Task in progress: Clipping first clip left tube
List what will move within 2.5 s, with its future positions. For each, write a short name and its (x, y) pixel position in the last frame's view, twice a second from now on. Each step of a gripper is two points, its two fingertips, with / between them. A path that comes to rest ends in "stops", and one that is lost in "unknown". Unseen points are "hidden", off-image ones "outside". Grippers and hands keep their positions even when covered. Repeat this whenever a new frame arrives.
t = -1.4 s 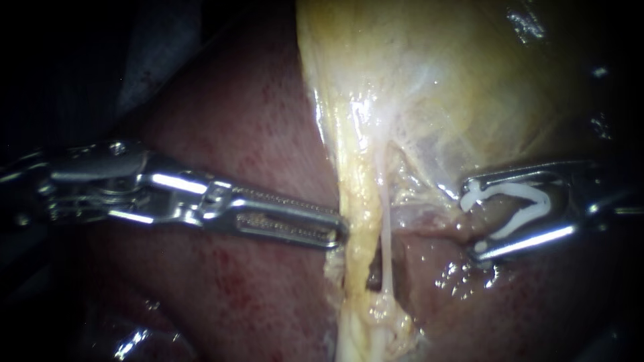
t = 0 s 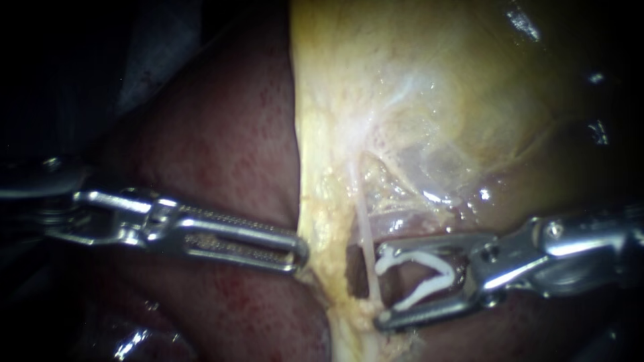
white surgical clip: (415, 277) (387, 297) (360, 305) (335, 316) (328, 308) (330, 309)
right gripper: (379, 249)/(377, 324) (356, 270)/(350, 340) (336, 281)/(326, 343) (307, 296)/(302, 352) (299, 303)/(297, 325) (301, 306)/(299, 325)

